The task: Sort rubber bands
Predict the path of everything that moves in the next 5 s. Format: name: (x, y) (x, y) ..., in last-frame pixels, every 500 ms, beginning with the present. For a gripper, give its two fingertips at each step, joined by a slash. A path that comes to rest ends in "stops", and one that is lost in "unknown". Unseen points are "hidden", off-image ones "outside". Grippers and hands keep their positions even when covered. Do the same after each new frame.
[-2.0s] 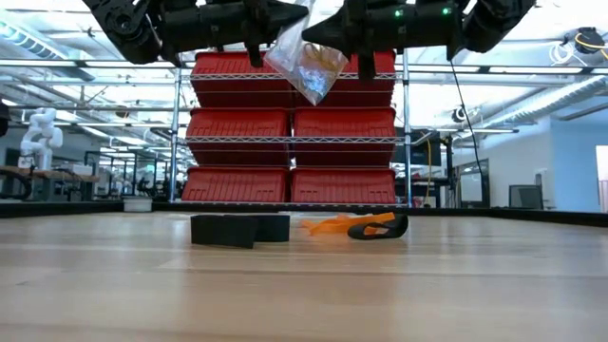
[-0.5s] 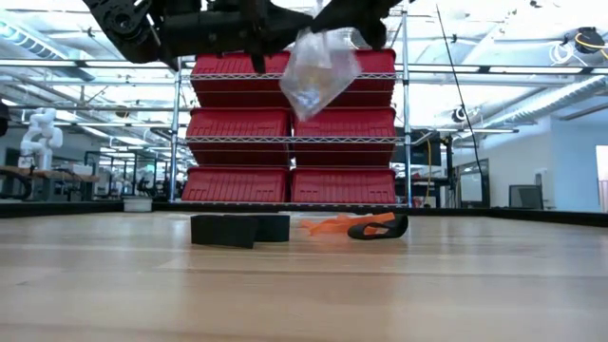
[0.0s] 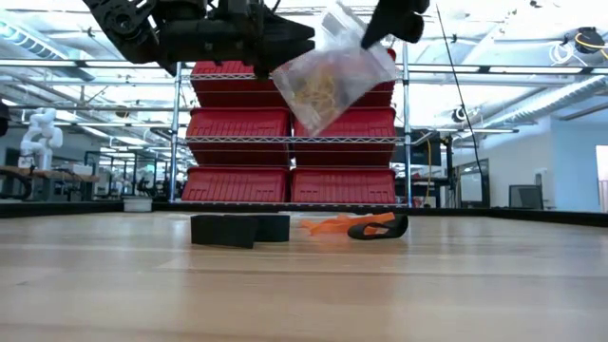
clear zip bag with yellow rubber bands: (334, 68) (365, 101) (358, 110) (354, 113) (356, 114) (360, 116) (360, 119) (355, 126) (353, 129) (353, 120) (345, 108)
robot's left gripper: (316, 45)/(316, 33) (320, 67)/(319, 57) (322, 58)/(319, 48) (331, 52)/(328, 39) (343, 64)/(340, 50) (344, 62)/(343, 51) (347, 43)/(347, 42) (344, 55)/(343, 55) (344, 55)/(344, 55) (345, 52)/(345, 52) (333, 37)/(333, 37)
robot's right gripper: (362, 46)/(362, 46) (387, 73)/(387, 73) (388, 82)/(388, 82) (387, 82)/(387, 82) (389, 83)/(389, 83) (391, 83)/(391, 83) (391, 83)/(391, 83) (379, 61)/(378, 67) (355, 50)/(357, 57) (356, 60)/(356, 61) (370, 69)/(370, 69)

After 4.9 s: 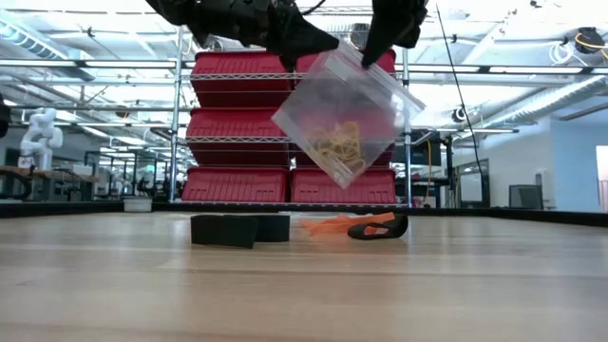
clear zip bag with yellow rubber bands: (348, 111) (334, 93) (335, 94) (333, 93) (334, 95) (393, 114) (460, 138) (500, 188) (510, 227) stops
robot's left gripper: (336, 42)/(336, 42) (327, 25)/(327, 25) (325, 28)/(325, 28) (325, 29)/(325, 29) (327, 30)/(327, 30) (372, 58)/(372, 58) (445, 52)/(445, 52) (457, 131)/(460, 124) (394, 112)/(397, 101) (315, 102)/(315, 101) (260, 94)/(260, 94)
robot's right gripper: (365, 66)/(365, 66) (384, 76)/(384, 76) (402, 83)/(402, 83) (413, 86)/(413, 87) (417, 84)/(417, 89) (467, 93)/(464, 98) (504, 67)/(503, 76) (513, 95)/(512, 101) (484, 92)/(483, 99) (393, 137)/(393, 137) (352, 198)/(352, 189)

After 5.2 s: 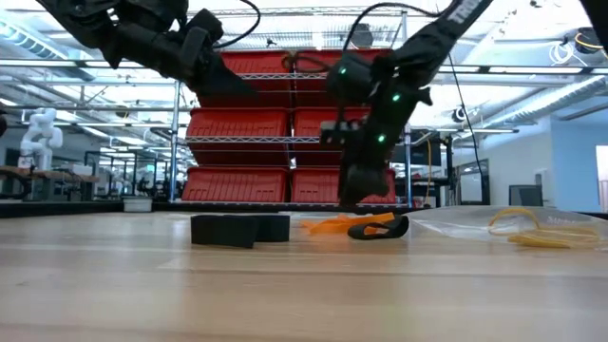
clear zip bag with white label: (318, 217) (318, 217) (324, 183) (329, 149) (332, 143) (332, 143) (330, 143) (330, 144) (326, 147) stops
robot's left gripper: (255, 94)/(255, 93) (255, 95)/(255, 95) (258, 90)/(258, 90) (270, 90)/(268, 87) (297, 91)/(294, 84) (302, 87)/(302, 86) (302, 86)/(302, 86) (301, 86)/(301, 86) (300, 91)/(300, 91) stops
robot's right gripper: (339, 208)/(339, 197) (338, 217)/(337, 213) (348, 181)/(348, 181) (349, 99)/(349, 99) (351, 93)/(351, 93) (351, 93)/(351, 93) (317, 66)/(319, 72) (299, 82)/(301, 87) (317, 93)/(317, 94) (361, 116)/(361, 117) (396, 126)/(396, 126)

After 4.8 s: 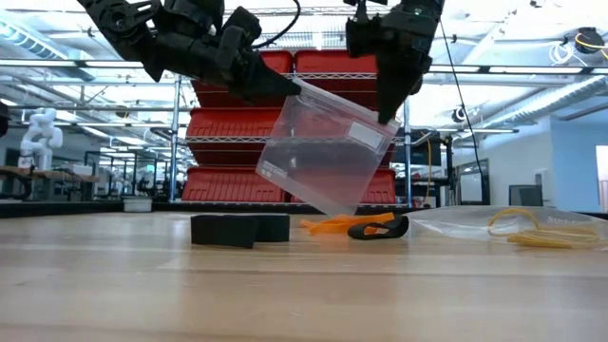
clear zip bag with white label: (326, 148) (326, 148) (325, 148) (325, 148) (324, 148) (317, 147) (305, 147) (304, 150) (312, 157) (308, 161) (308, 161)
robot's left gripper: (300, 92)/(300, 92) (300, 92)/(300, 92) (300, 92)/(300, 92) (300, 92)/(300, 92) (299, 93)/(299, 93) (300, 93)/(300, 93) (299, 93)/(299, 93) (298, 96)/(298, 96) (290, 114)/(290, 114) stops
robot's right gripper: (385, 124)/(385, 124) (400, 126)/(400, 127) (379, 92)/(379, 97) (339, 98)/(339, 98) (324, 98)/(324, 98) (322, 120)/(322, 120) (305, 131)/(305, 131) (300, 120)/(307, 123) (312, 83)/(317, 88) (355, 120)/(356, 131) (348, 187)/(353, 196)

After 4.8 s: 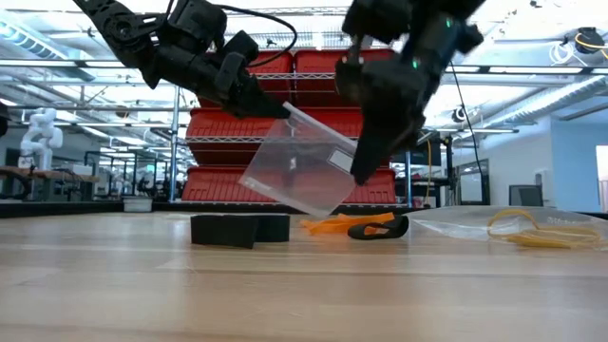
orange rubber band: (364, 222) (363, 219) (355, 183) (346, 149) (346, 193) (347, 221) (337, 163) (328, 102) (325, 98) (326, 101) (328, 106)
orange rubber band: (333, 227) (332, 225) (327, 190) (314, 155) (297, 197) (287, 222) stops
robot's right gripper: (353, 175)/(357, 182) (348, 225)/(352, 230) (341, 176)/(341, 177) (338, 128)/(338, 130) (348, 161)/(350, 167) (344, 234)/(348, 234) (333, 162)/(333, 162) (328, 74)/(328, 74) (326, 86)/(326, 86) (327, 85)/(327, 85) (330, 94)/(330, 94)

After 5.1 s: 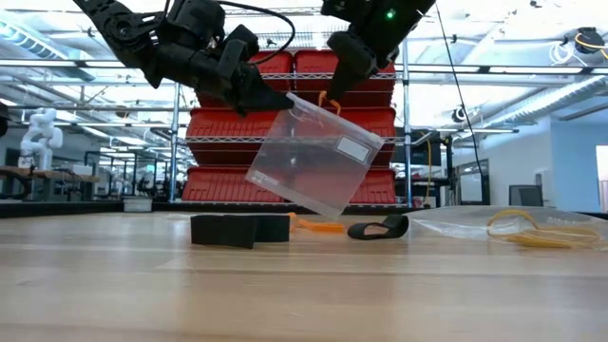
clear zip bag with white label: (314, 157) (315, 156) (316, 155) (308, 161) (306, 161) (305, 161) (306, 161) (300, 160) (286, 159) (294, 158) (302, 158)
orange rubber band: (329, 107) (323, 122) (316, 136) (312, 154) (309, 158) (308, 160) (308, 161) (302, 164) (291, 168) (299, 167) (309, 167)
orange rubber band: (322, 226) (322, 226) (322, 226) (322, 226) (322, 225) (319, 198) (315, 105) (315, 128) (314, 137) (319, 133) (323, 128)
robot's left gripper: (293, 106)/(293, 106) (294, 104)/(294, 104) (293, 105)/(293, 105) (287, 114)/(287, 114) (286, 117)/(286, 117) (286, 117)/(286, 117) (286, 115)/(286, 115) stops
robot's right gripper: (328, 96)/(328, 96) (322, 111)/(322, 111) (324, 81)/(329, 86) (327, 156)/(335, 163) (311, 233)/(323, 232) (321, 207)/(321, 207) (316, 96)/(316, 96) (314, 129)/(314, 129) (312, 130)/(312, 130) (313, 129)/(314, 129) (317, 114)/(319, 115)

